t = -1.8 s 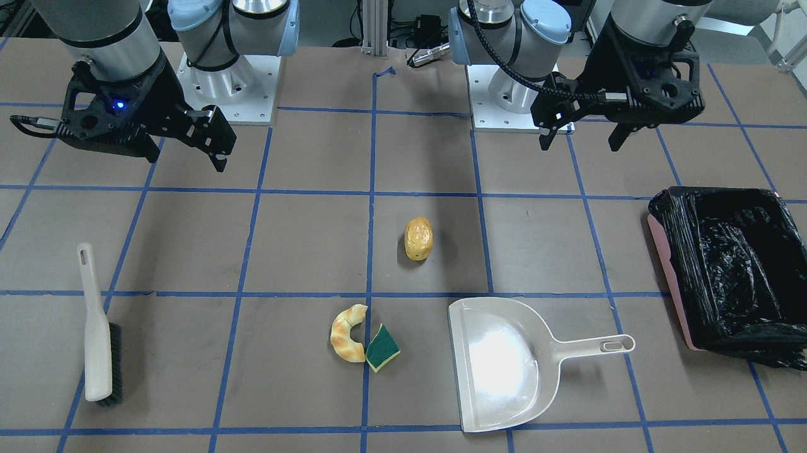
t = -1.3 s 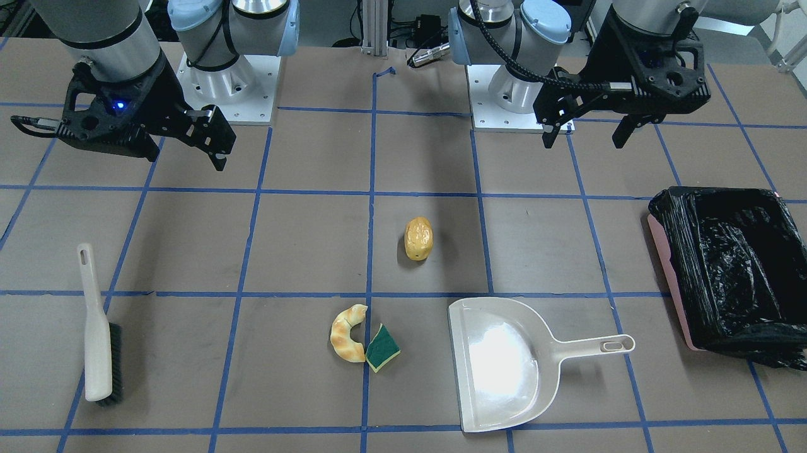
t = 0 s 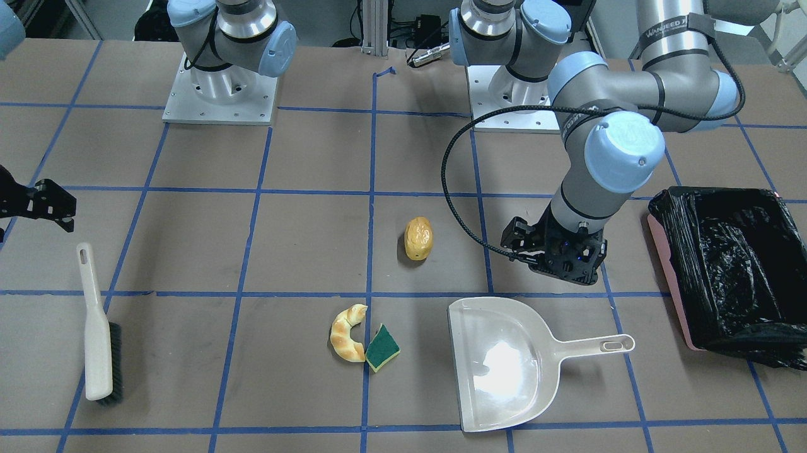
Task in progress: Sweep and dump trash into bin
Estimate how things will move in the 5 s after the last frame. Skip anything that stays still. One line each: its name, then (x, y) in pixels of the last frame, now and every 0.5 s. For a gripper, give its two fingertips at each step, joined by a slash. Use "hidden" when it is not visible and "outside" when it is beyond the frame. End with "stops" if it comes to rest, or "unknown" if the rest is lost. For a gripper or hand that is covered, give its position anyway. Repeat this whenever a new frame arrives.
white hand brush: (98, 337) (98, 337) (98, 337) (98, 337) (98, 337) (98, 338) (97, 339) (119, 338) (200, 332) (269, 326) (311, 324)
curved croissant: (345, 333) (345, 333) (345, 333) (345, 333) (345, 333) (345, 333) (345, 333) (345, 333) (345, 333) (350, 336) (366, 343)
green and yellow sponge: (382, 349) (382, 349) (382, 349) (382, 349) (382, 349) (382, 349) (382, 349) (382, 349) (382, 349) (386, 350) (398, 356)
robot's left gripper: (563, 272)/(514, 258) (590, 318)/(552, 282) (583, 353)/(571, 304) (591, 366)/(576, 318) (594, 368)/(576, 321) (590, 366)/(576, 329) (584, 356)/(578, 339) stops
robot's right gripper: (72, 229)/(7, 237) (101, 250)/(45, 262) (113, 262)/(62, 274) (105, 268)/(74, 275) (105, 271)/(74, 279) (104, 273)/(85, 278) (102, 269)/(88, 272) (127, 272)/(112, 273) (217, 269)/(203, 269) (295, 253)/(282, 251) (332, 244)/(320, 242)

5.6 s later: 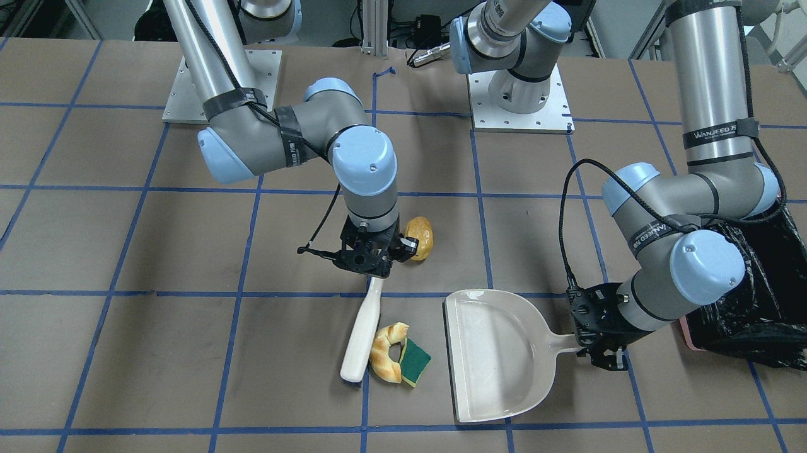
white hand brush: (363, 321) (434, 329) (479, 334) (468, 330) (455, 334) (440, 343) (423, 355) (383, 391) (365, 397) (357, 390) (385, 377)
curved croissant: (386, 352) (408, 365) (420, 374) (407, 376) (402, 376) (402, 376) (402, 376) (402, 376) (402, 376) (402, 376) (426, 372)
green and yellow sponge: (414, 362) (432, 374) (441, 383) (431, 383) (427, 383) (427, 383) (427, 383) (427, 383) (427, 383) (427, 383) (450, 379)
robot's right gripper: (390, 263)/(377, 260) (463, 277)/(450, 274) (519, 262)/(505, 260) (504, 255)/(490, 253) (469, 271)/(454, 268) (463, 270)/(449, 266) (446, 280)/(432, 277) (406, 311)/(392, 309) (378, 333)/(364, 331) (376, 318)/(363, 315) (392, 302)/(380, 299)

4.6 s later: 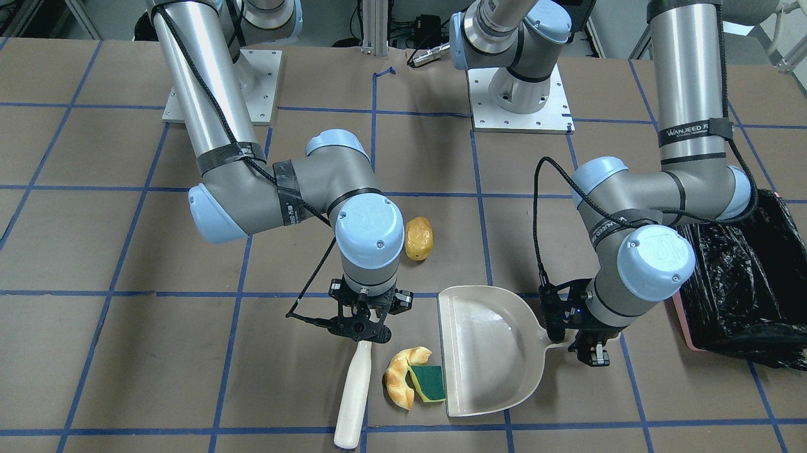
white hand brush: (354, 389) (395, 373) (436, 356) (434, 347) (418, 340) (406, 314) (398, 272) (389, 229) (390, 220) (404, 225) (444, 233)
white dustpan: (498, 349) (498, 347) (498, 346) (498, 346) (497, 345) (494, 323) (490, 279) (486, 236) (482, 223) stops
curved croissant: (402, 376) (434, 371) (465, 365) (478, 360) (485, 356) (486, 332) (481, 289) (477, 245) (473, 234) (475, 235) (485, 234)
green and yellow sponge: (427, 383) (458, 378) (489, 374) (501, 371) (507, 369) (507, 345) (501, 300) (496, 256) (492, 244) stops
yellow potato: (419, 238) (419, 238) (419, 238) (419, 238) (419, 238) (419, 238) (419, 238) (419, 238) (419, 238) (429, 240) (465, 247)
robot's left gripper: (572, 349)/(568, 332) (570, 348)/(566, 331) (570, 348)/(566, 331) (569, 348)/(565, 331) (569, 347)/(565, 330) (572, 337)/(569, 320) (573, 268)/(571, 252) (553, 227)/(551, 213) (545, 221)/(543, 208) stops
robot's right gripper: (378, 313)/(365, 310) (402, 300)/(390, 297) (456, 293)/(444, 290) (499, 281)/(486, 278) (472, 274)/(458, 270) (428, 252)/(414, 248) (399, 206)/(386, 203) (408, 157)/(396, 154) (412, 152)/(401, 150) (417, 171)/(406, 169) (474, 181)/(463, 179)

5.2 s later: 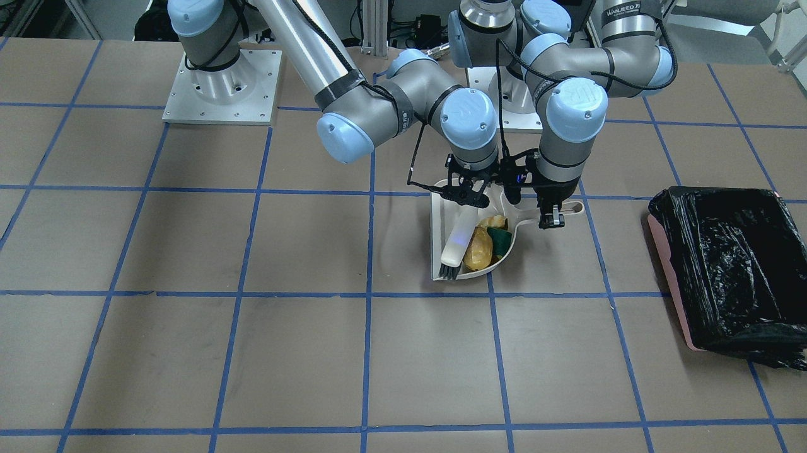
white hand brush: (459, 237) (445, 223) (430, 210) (416, 196) (394, 203) (359, 220) (287, 254) (217, 275) (148, 297) (118, 313) (114, 324)
white dustpan: (480, 226) (480, 228) (480, 229) (480, 230) (478, 231) (473, 233) (487, 238) (546, 240) (605, 241) (678, 232) (753, 217)
curved croissant: (489, 234) (486, 236) (482, 237) (478, 239) (475, 240) (470, 242) (487, 247) (545, 245) (604, 244) (678, 232) (754, 214)
green and yellow sponge: (499, 243) (498, 245) (496, 247) (494, 249) (492, 249) (487, 251) (506, 257) (568, 257) (630, 258) (706, 245) (777, 226)
yellow potato: (478, 249) (467, 249) (456, 248) (445, 248) (442, 248) (438, 250) (461, 257) (534, 265) (606, 273) (690, 266) (768, 250)
robot's left gripper: (542, 226)/(540, 213) (542, 228)/(540, 215) (543, 229)/(540, 216) (543, 229)/(541, 216) (544, 230)/(541, 216) (537, 232)/(534, 219) (535, 245)/(531, 231) (584, 257)/(577, 242) (660, 253)/(652, 238) (749, 224)/(737, 210) outside
robot's right gripper: (487, 182)/(476, 179) (477, 178)/(466, 175) (453, 156)/(442, 152) (446, 146)/(435, 142) (424, 135)/(413, 132) (386, 163)/(374, 160) (304, 195)/(291, 193) (198, 213)/(184, 210) (168, 228)/(154, 226) (156, 245)/(142, 244) (150, 250)/(136, 250)

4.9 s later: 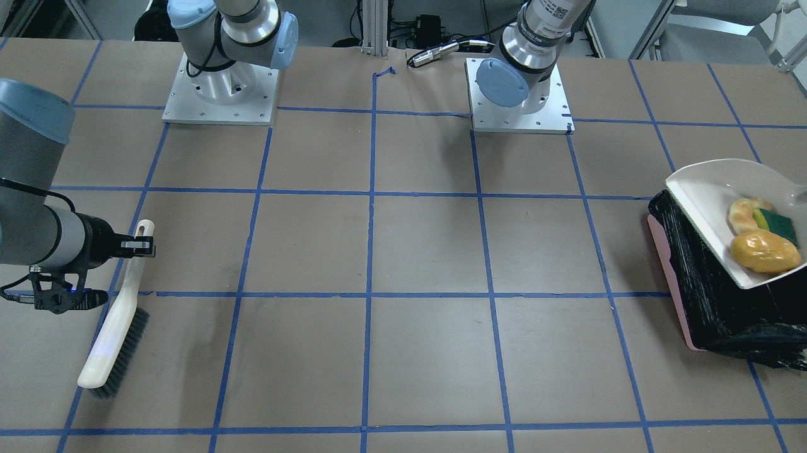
white hand brush: (117, 322) (100, 331) (88, 340) (87, 346) (89, 345) (91, 343) (93, 340) (96, 337) (95, 333) (94, 328) (93, 326)
white dustpan: (748, 219) (776, 207) (796, 199) (797, 199) (797, 198) (796, 203) (795, 213) (794, 224) (734, 272) (673, 320) (609, 350)
curved croissant: (748, 216) (782, 204) (804, 198) (789, 208) (736, 227) (710, 237) stops
green and yellow sponge: (777, 226) hidden hidden hidden (803, 213) (787, 223) (754, 244) (722, 264) stops
yellow potato: (764, 252) (788, 241) (794, 242) (760, 263) (725, 268) (707, 270) (706, 268) (705, 266) hidden hidden hidden
robot's left gripper: outside outside outside outside outside outside outside outside outside outside (678, 360)/(673, 343)
robot's right gripper: (153, 251)/(138, 251) (132, 251)/(119, 250) (123, 269)/(110, 269) (121, 274)/(108, 274) (122, 274)/(109, 274) (125, 272)/(111, 272) (130, 268)/(117, 268) (132, 269)/(119, 269) (133, 266)/(87, 267) (118, 246)/(66, 246) (93, 227)/(33, 225)

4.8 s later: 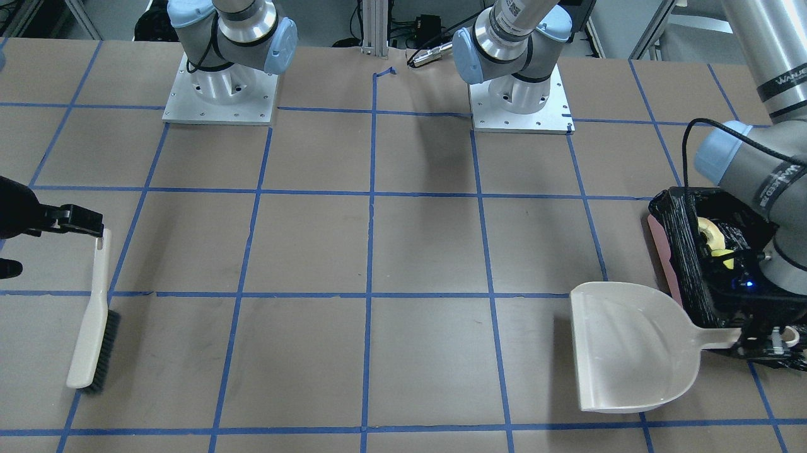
white dustpan: (641, 346) (572, 354) (523, 360) (512, 363) stops
robot's left gripper: (741, 352)/(734, 334) (629, 362)/(624, 344) (593, 367)/(589, 349) (583, 368)/(578, 348) (586, 376)/(570, 328) (568, 310)/(538, 260) (554, 233)/(514, 191) (580, 201)/(527, 171) (626, 187)/(566, 174) (590, 175)/(533, 180) (552, 166)/(494, 171)
robot's right gripper: (103, 233)/(46, 232) (102, 229)/(41, 222) (205, 223)/(140, 217) (221, 210)/(155, 202) (217, 201)/(150, 192) (212, 183)/(144, 174) (217, 178)/(151, 170) (221, 180)/(157, 172) stops

